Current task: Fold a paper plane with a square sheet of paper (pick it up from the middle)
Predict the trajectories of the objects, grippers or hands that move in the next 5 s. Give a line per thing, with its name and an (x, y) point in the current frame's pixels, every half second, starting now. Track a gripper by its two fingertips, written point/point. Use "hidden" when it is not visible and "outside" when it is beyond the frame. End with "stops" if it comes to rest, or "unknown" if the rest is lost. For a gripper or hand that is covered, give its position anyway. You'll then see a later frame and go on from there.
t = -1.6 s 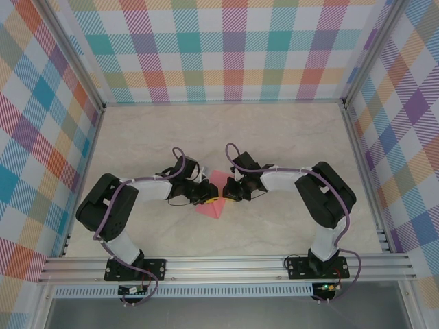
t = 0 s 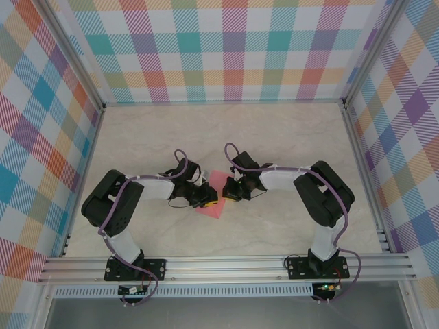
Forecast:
robot's right gripper: (224, 197)/(225, 197) (224, 196)/(226, 197) (223, 196)/(225, 196) (224, 198)/(226, 198) (225, 198)/(226, 199) (225, 198)/(226, 198) (223, 200)/(224, 201) (216, 215)/(218, 215) (214, 212)/(216, 213) (215, 215)/(217, 215) (218, 221)/(220, 221)

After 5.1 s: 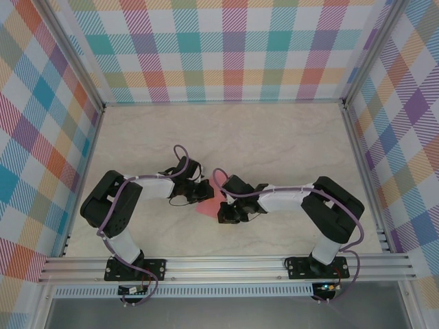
robot's left gripper: (213, 197)/(214, 197) (213, 197)/(214, 197) (214, 197)/(214, 197) (212, 196)/(213, 195) (208, 188)/(208, 188) (206, 185)/(206, 185) (202, 185)/(203, 184) (206, 191)/(206, 190) (206, 188)/(206, 188) (209, 186)/(209, 186) (210, 193)/(210, 193)
robot's right gripper: (220, 221)/(221, 221) (213, 210)/(215, 210) (217, 214)/(218, 214) stops

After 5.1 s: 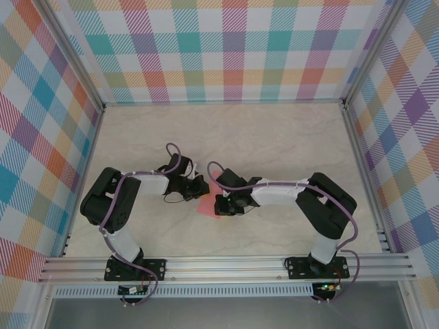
robot's left gripper: (210, 193)/(210, 193) (210, 193)/(210, 193) (210, 193)/(210, 193) (210, 193)/(210, 193) (210, 193)/(210, 193) (210, 193)/(210, 193) (210, 193)/(210, 193) (210, 193)/(210, 193) (209, 188)/(212, 187) (198, 190)/(205, 187) (203, 195)/(209, 191)
robot's right gripper: (217, 213)/(219, 213) (211, 202)/(213, 203) (211, 201)/(212, 201) (212, 204)/(213, 204) (218, 214)/(219, 214) (210, 203)/(211, 203) (212, 207)/(213, 207) (218, 218)/(219, 218) (223, 199)/(229, 200) (222, 200)/(229, 201) (223, 197)/(225, 197)

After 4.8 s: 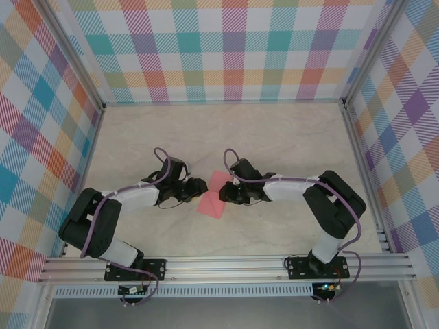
pink folded paper: (215, 194) (215, 194) (216, 194) (216, 192) (209, 184) (185, 171) (190, 172) (195, 174) (199, 175) (203, 176) (206, 180)
robot's left gripper: (201, 194)/(207, 190) (206, 197)/(212, 193) (211, 197)/(215, 195) (216, 195)/(216, 194) (212, 182)/(212, 182) (189, 165)/(189, 165) (196, 176)/(196, 176) (204, 181)/(209, 184) (208, 168)/(228, 168) (163, 185)/(185, 173) (152, 198)/(171, 183)
robot's right gripper: (221, 198)/(225, 198) (225, 197)/(227, 198) (226, 197)/(228, 198) (230, 193)/(238, 196) (250, 188)/(271, 194) (263, 186)/(286, 194) (274, 191)/(297, 201) (278, 190)/(300, 201) (263, 180)/(283, 189) (204, 167)/(216, 169) (188, 175)/(199, 176)

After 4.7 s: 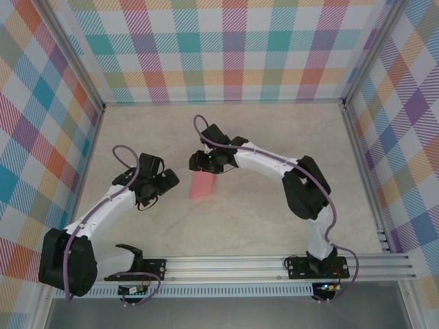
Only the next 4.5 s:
pink folded paper: (204, 177) (207, 182) (211, 186) stops
robot's left gripper: (153, 195)/(173, 181) (152, 197)/(171, 183) (154, 197)/(174, 183) (182, 186)/(192, 179) (203, 184)/(208, 181) (203, 185)/(208, 181) (203, 185)/(208, 182) (204, 187)/(207, 185) stops
robot's right gripper: (193, 168)/(203, 169) (188, 182)/(198, 182) (203, 201)/(212, 197) (218, 186)/(230, 187) (222, 193)/(233, 198) (219, 200)/(231, 205) (219, 206)/(229, 211) (221, 201)/(227, 205) (221, 199)/(224, 200) (217, 194)/(218, 195)

